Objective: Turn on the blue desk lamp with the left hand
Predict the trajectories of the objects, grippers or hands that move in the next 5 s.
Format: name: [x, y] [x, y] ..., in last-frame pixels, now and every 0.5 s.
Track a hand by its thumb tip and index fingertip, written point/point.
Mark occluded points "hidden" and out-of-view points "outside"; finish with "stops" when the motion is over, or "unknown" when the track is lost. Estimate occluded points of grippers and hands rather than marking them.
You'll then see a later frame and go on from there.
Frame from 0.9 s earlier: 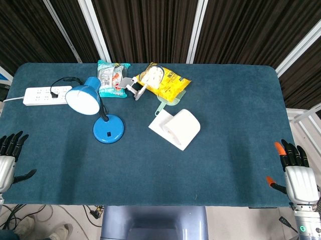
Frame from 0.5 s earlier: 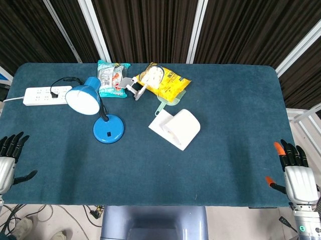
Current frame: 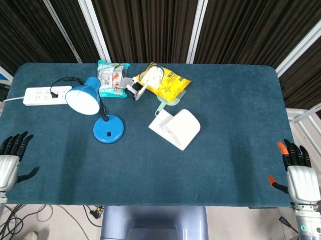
left robot hand: [39, 167]/[33, 135] [62, 153]/[64, 129] [86, 145]/[94, 130] [95, 145]/[103, 131] [99, 145]/[108, 133] [100, 145]/[108, 134] [101, 145]/[109, 134] [102, 148]/[109, 134] [102, 154]/[110, 137] [99, 157]/[107, 137] [81, 162]/[82, 135]

